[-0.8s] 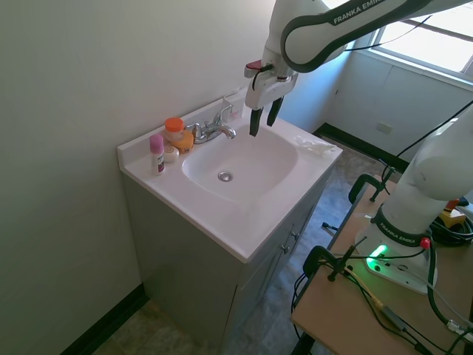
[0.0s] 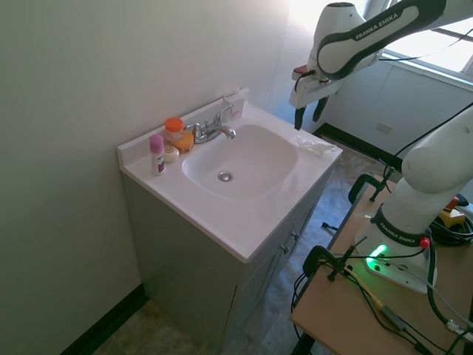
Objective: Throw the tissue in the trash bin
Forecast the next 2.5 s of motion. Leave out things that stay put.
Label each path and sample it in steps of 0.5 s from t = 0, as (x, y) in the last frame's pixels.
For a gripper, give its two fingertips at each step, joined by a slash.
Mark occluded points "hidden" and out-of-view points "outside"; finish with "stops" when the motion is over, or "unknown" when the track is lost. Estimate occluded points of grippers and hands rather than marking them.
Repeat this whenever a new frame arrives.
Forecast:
white crumpled tissue: (316, 146) (316, 146) (316, 146) (316, 145) (315, 142) (318, 105)
gripper: (315, 119)/(299, 127) (329, 135)/(314, 144) (324, 139)/(310, 147) (320, 142)/(310, 147) (316, 141)/(312, 143) (311, 100)/(311, 100)

